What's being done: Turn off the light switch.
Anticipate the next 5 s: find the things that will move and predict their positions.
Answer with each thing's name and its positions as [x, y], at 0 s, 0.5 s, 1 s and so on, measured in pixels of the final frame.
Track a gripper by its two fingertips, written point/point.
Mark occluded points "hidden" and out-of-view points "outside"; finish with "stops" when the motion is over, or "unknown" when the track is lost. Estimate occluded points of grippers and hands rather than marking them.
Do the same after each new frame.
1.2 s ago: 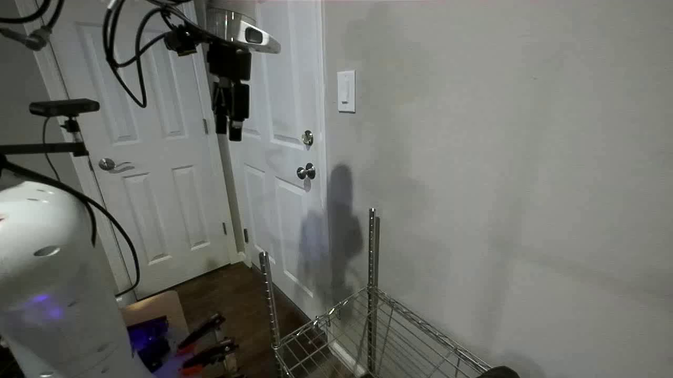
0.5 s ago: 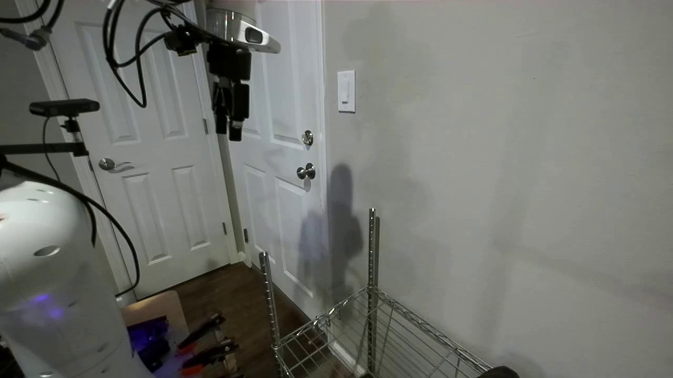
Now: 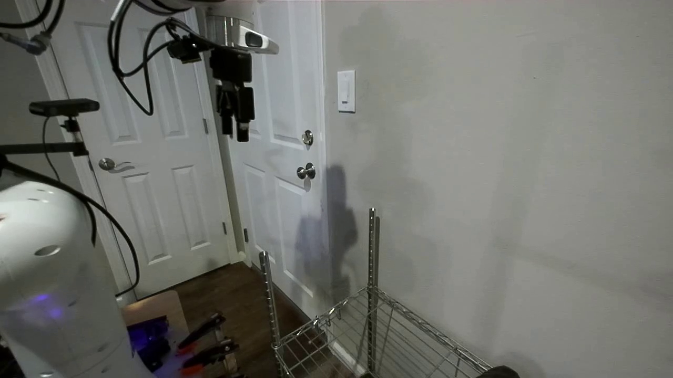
black robot gripper: [243, 141]/[227, 133] [264, 137]/[249, 130] [283, 133]/[268, 127] [287, 130]/[272, 125] [292, 128]/[277, 123] [303, 124]/[293, 121] [316, 113]/[312, 112] [325, 104]/[322, 103] [333, 102]/[330, 101] [339, 101]/[336, 100] [343, 101]/[340, 100]

